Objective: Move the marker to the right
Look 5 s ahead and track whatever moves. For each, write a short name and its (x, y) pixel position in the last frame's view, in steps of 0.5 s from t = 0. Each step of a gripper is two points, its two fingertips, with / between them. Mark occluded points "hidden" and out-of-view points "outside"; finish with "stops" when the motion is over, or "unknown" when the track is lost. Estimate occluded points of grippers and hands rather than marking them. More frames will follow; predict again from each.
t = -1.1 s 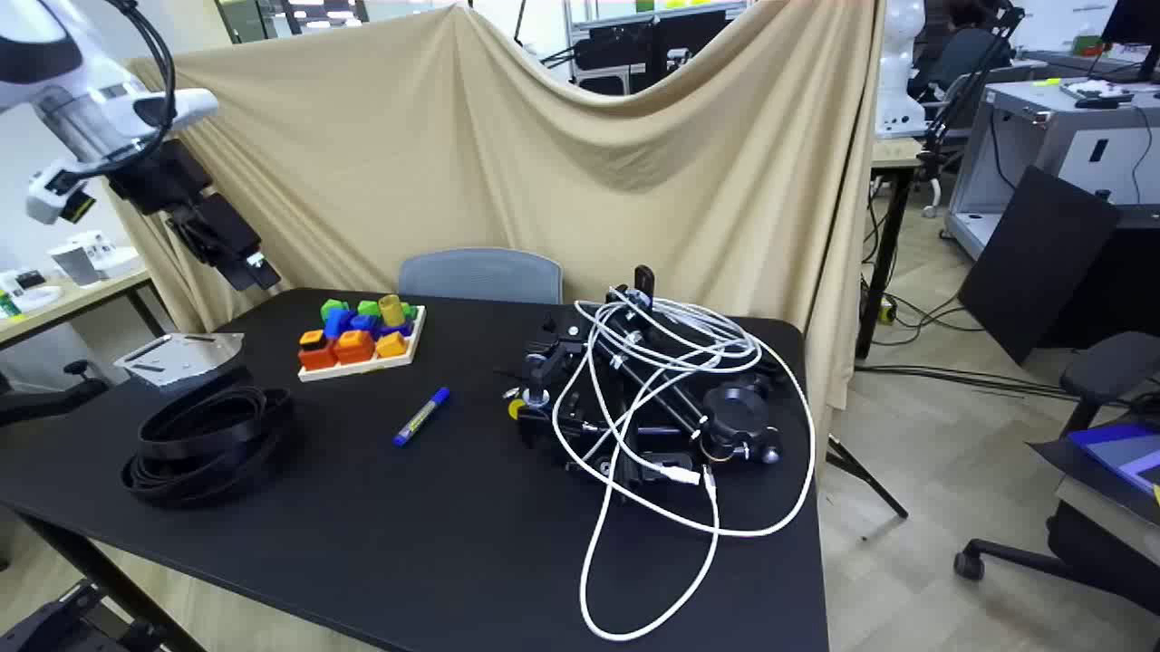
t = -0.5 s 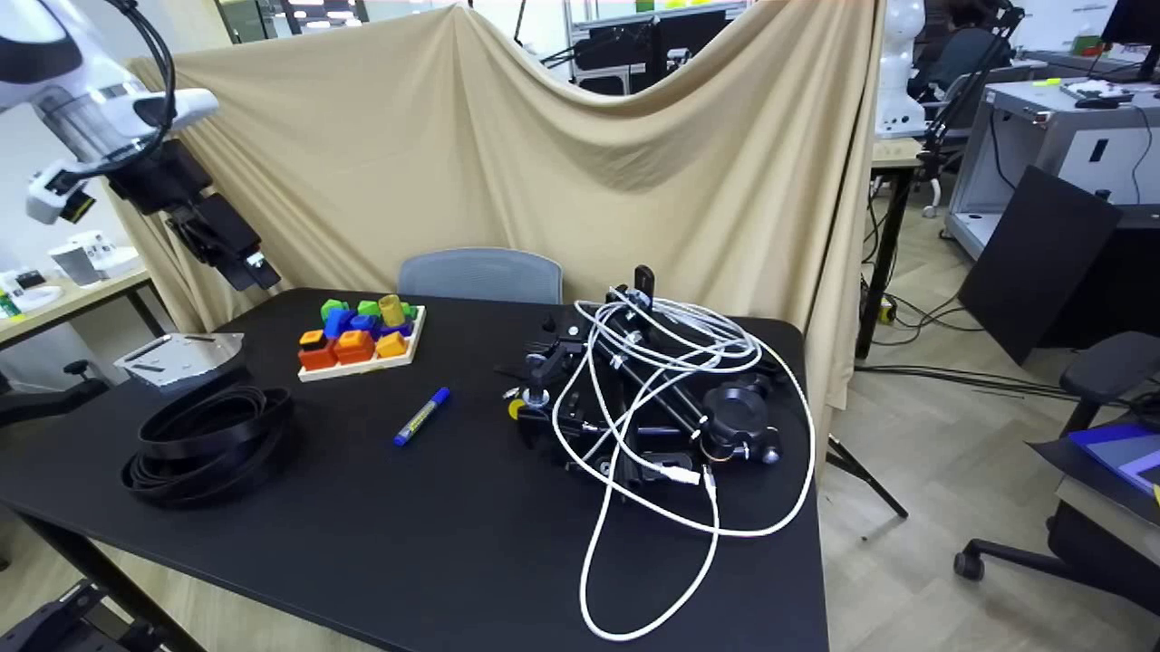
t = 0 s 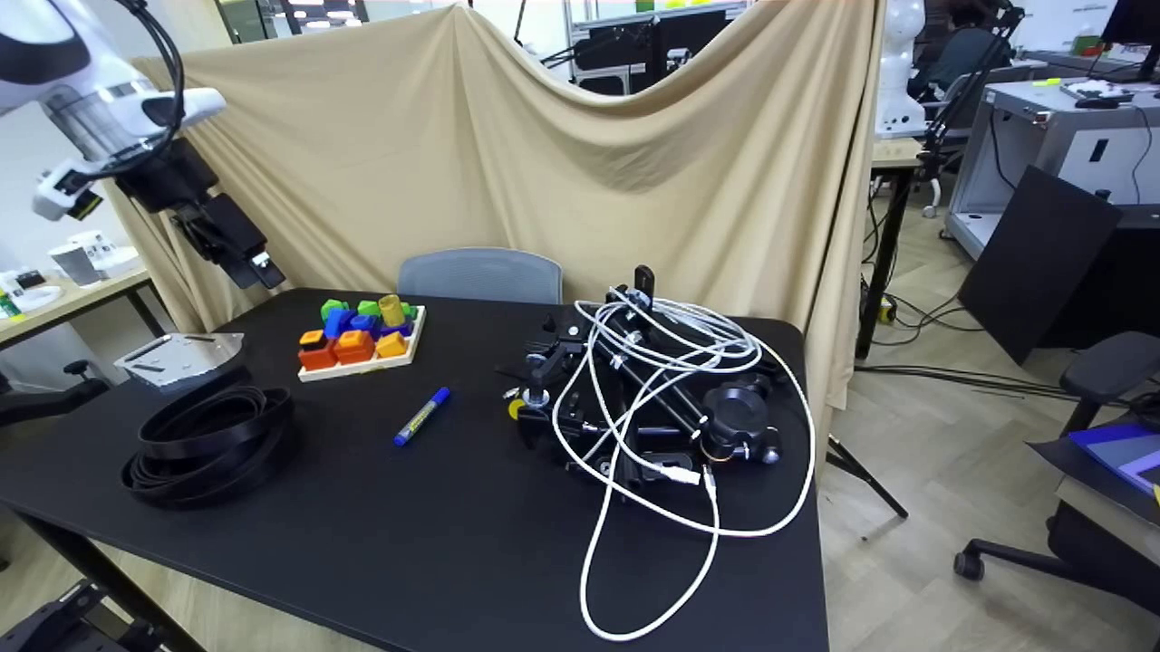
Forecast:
blue-capped marker: (420, 417) (420, 417) (420, 417) (420, 417) (420, 417) (420, 417) (419, 417) (414, 417) (409, 418) (409, 433) (420, 476)
black robot gripper: (248, 286)/(277, 284) (317, 302)/(360, 308) (342, 333)/(391, 345) (360, 358)/(412, 373) (375, 379)/(426, 394) (390, 394)/(442, 406) (397, 396)/(444, 406) (402, 398)/(436, 406) (408, 400)/(429, 407) (417, 416)/(429, 422) (432, 459)/(444, 466)

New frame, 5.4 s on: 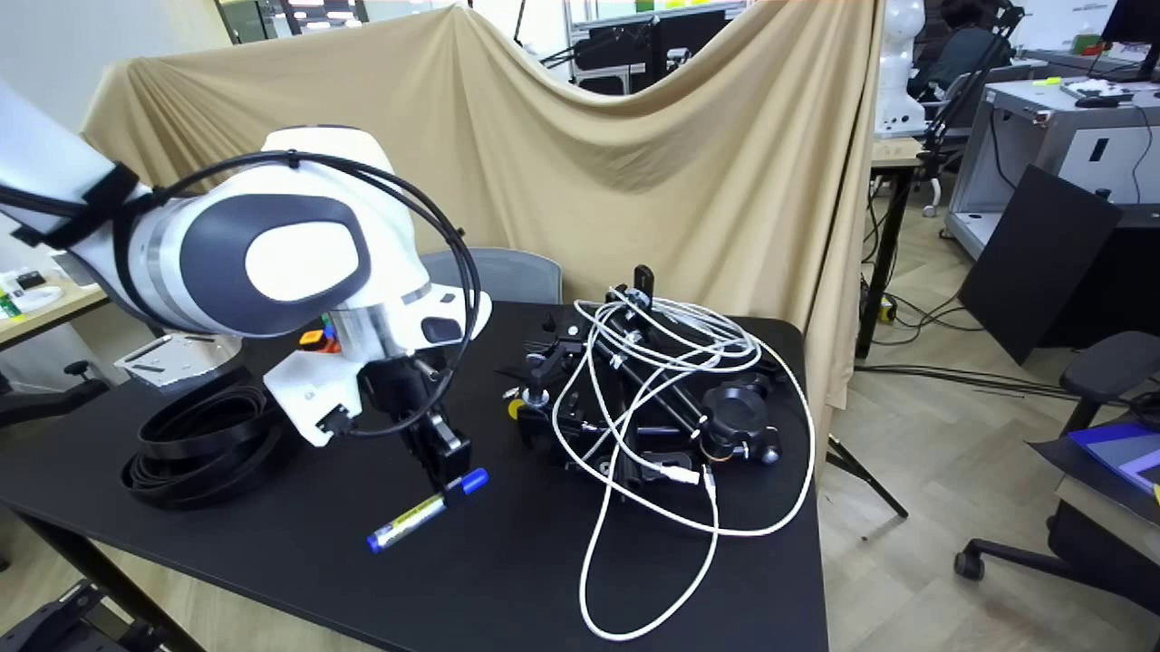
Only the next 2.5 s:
blue-capped marker: (428, 511) (475, 538) (529, 532) stops
black robot gripper: (444, 493)/(457, 502) (491, 519)/(504, 528) (538, 509)/(551, 516) (529, 504)/(556, 513) (519, 498)/(560, 509) (513, 494)/(564, 507)

